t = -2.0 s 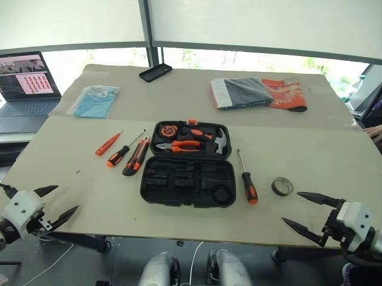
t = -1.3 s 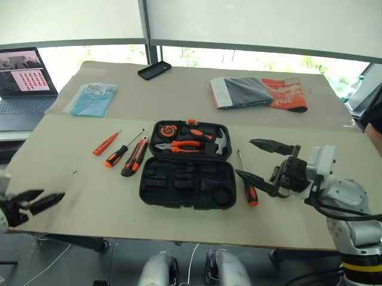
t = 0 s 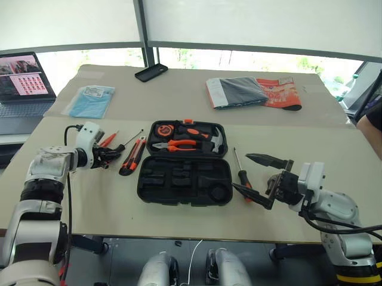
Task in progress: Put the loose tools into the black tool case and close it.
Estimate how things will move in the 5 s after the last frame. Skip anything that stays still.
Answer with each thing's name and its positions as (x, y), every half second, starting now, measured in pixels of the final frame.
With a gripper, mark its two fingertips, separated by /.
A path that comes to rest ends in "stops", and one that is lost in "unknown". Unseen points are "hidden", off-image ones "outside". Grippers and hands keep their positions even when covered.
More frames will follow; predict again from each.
black and orange screwdriver: (119, 150) (129, 116) (175, 163) (181, 163) (182, 162) (183, 163) (183, 164) (179, 164) (181, 165) (179, 165) (176, 165)
black and orange screwdriver: (244, 179) (248, 180) (246, 179) (249, 180) (249, 180) (250, 181) (250, 181) (245, 178) (248, 180) (230, 173) (207, 164)
left gripper: (116, 151)/(122, 155) (127, 114)/(134, 122) (168, 160)/(169, 166) (176, 160)/(176, 166) (181, 160)/(182, 163) (186, 158)/(186, 164) (178, 147)/(176, 172) (143, 167)/(147, 195) (162, 157)/(167, 189) (157, 164)/(160, 194) (151, 170)/(152, 197)
right gripper: (245, 155)/(231, 183) (252, 142)/(239, 175) (257, 149)/(247, 180) (253, 149)/(243, 180) (250, 153)/(238, 183) (255, 160)/(243, 188) (286, 186)/(267, 207) (305, 201)/(283, 216) (259, 185)/(239, 195) (241, 174)/(229, 184) (218, 160)/(215, 172)

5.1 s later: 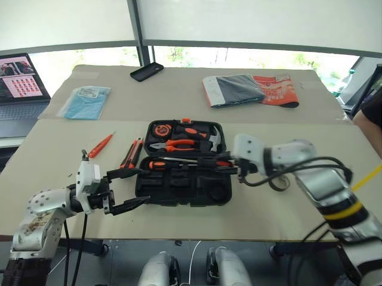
black and orange screwdriver: (203, 162) (198, 172) (196, 174) (194, 175) (192, 175) (193, 175) (195, 176) (195, 176) (197, 175) stops
orange voltage tester pen: (101, 146) (102, 145) (100, 146) (99, 147) (96, 148) (97, 148) (98, 147) (99, 146) (102, 145) (133, 155) (158, 167)
left gripper: (150, 172)/(150, 197) (138, 172)/(148, 198) (139, 171)/(149, 196) (138, 168)/(150, 192) (133, 164)/(147, 186) (70, 180)/(92, 189) (46, 174)/(71, 177) (74, 150)/(92, 154) (96, 145)/(105, 148) (125, 151)/(129, 158) (147, 162)/(150, 172)
right gripper: (213, 157)/(213, 170) (207, 159)/(206, 176) (205, 150)/(201, 176) (192, 158)/(191, 170) (185, 165)/(185, 172) (220, 151)/(211, 170) (242, 138)/(227, 165) (238, 132)/(222, 162) (230, 131)/(214, 162) (233, 147)/(220, 178) (233, 160)/(224, 191)

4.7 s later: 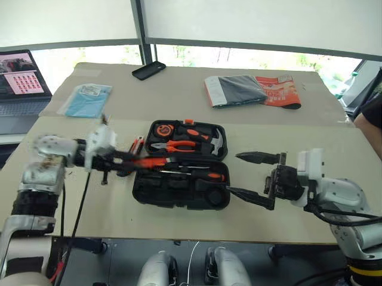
orange voltage tester pen: (153, 161) (162, 171) (166, 176) stops
left gripper: (141, 157)/(143, 167) (152, 166)/(154, 175) (158, 171)/(160, 180) (161, 158)/(163, 174) (167, 156)/(167, 167) (167, 168)/(168, 173) (168, 173)/(168, 175) (120, 167)/(131, 174) (69, 169)/(90, 174) (108, 154)/(127, 160) (123, 152)/(136, 157)
right gripper: (235, 155)/(225, 187) (231, 163)/(223, 194) (229, 167)/(221, 198) (226, 167)/(218, 197) (223, 167)/(216, 196) (224, 166)/(216, 194) (224, 166)/(216, 194) (236, 163)/(225, 190) (248, 158)/(234, 186) (238, 146)/(226, 176) (233, 143)/(220, 173)

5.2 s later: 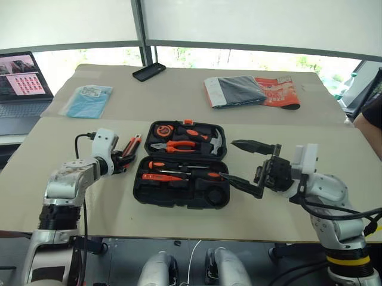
orange and black utility knife: (128, 155) (158, 169) (175, 194) (171, 191) (175, 193) (174, 194) (175, 194) (174, 194) (173, 195) (173, 195) (175, 197)
left gripper: (124, 153)/(135, 157) (152, 162)/(161, 182) (174, 187)/(174, 204) (169, 185)/(169, 201) (177, 175)/(174, 203) (183, 170)/(183, 187) (179, 186)/(178, 189) (177, 186)/(177, 193) (167, 176)/(169, 196) (158, 166)/(161, 198) (170, 172)/(172, 204)
right gripper: (231, 142)/(218, 173) (239, 151)/(231, 182) (239, 168)/(235, 200) (238, 167)/(233, 198) (233, 167)/(227, 198) (234, 169)/(227, 198) (236, 173)/(228, 200) (249, 179)/(240, 206) (282, 191)/(268, 215) (301, 195)/(286, 219) (283, 188)/(275, 199)

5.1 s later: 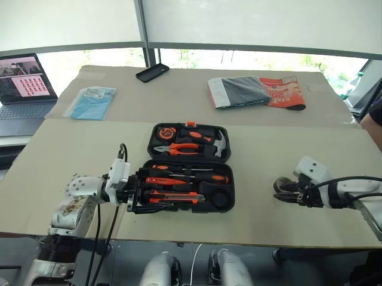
black tool case: (187, 169) (183, 169) (184, 168) (184, 168) (184, 169) (184, 173) (182, 178) (184, 176) (184, 176) (186, 175) (188, 173)
black and orange screwdriver: (179, 169) (174, 169) (175, 169) (175, 169) (175, 170) (175, 174) (173, 178) (175, 176) (175, 177) (176, 175) (177, 172)
black and orange screwdriver: (201, 177) (196, 176) (197, 176) (197, 176) (197, 177) (197, 183) (196, 187) (197, 185) (198, 186) (199, 183) (200, 180)
orange voltage tester pen: (167, 181) (162, 182) (164, 181) (164, 181) (164, 182) (164, 187) (162, 191) (164, 189) (164, 190) (165, 188) (167, 185)
orange and black utility knife: (175, 197) (171, 197) (172, 197) (172, 197) (172, 198) (171, 204) (169, 208) (171, 206) (171, 207) (173, 205) (176, 202)
roll of black tape: (284, 186) (237, 171) (221, 189) (219, 194) (217, 199) (218, 205) (217, 210) (218, 208) (219, 210) (221, 205) (222, 201)
left gripper: (172, 173)/(174, 205) (168, 174)/(171, 207) (151, 167)/(157, 193) (135, 157)/(144, 175) (126, 151)/(135, 162) (141, 162)/(144, 167) (142, 165)/(144, 168) (141, 149)/(144, 153) (155, 150)/(155, 153) (149, 151)/(150, 154) (144, 153)/(146, 156)
right gripper: (279, 187)/(273, 195) (235, 174)/(232, 179) (226, 179)/(223, 187) (229, 168)/(227, 180) (230, 161)/(229, 175) (228, 169)/(228, 175) (229, 168)/(227, 173) (242, 146)/(232, 154) (221, 156)/(220, 160) (227, 155)/(225, 159) (234, 154)/(231, 158)

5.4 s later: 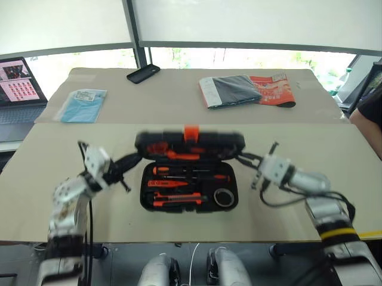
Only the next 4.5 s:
black tool case: (189, 172) (192, 185) (193, 184) (190, 173) (189, 167) (188, 167) (188, 168) (189, 169) (186, 167) (186, 167)
left gripper: (140, 154)/(142, 157) (107, 170)/(119, 181) (136, 163)/(140, 169) (147, 161)/(147, 164) (149, 143)/(151, 145) (201, 155)/(202, 158) (200, 156)/(200, 159) (199, 158)/(199, 161) stops
right gripper: (239, 153)/(236, 157) (268, 168)/(258, 187) (237, 196)/(232, 205) (215, 191)/(214, 194) (222, 178)/(220, 180) (228, 182)/(226, 184) (217, 185)/(215, 187) (207, 188)/(205, 191) (203, 185)/(202, 188) (202, 186)/(201, 188)

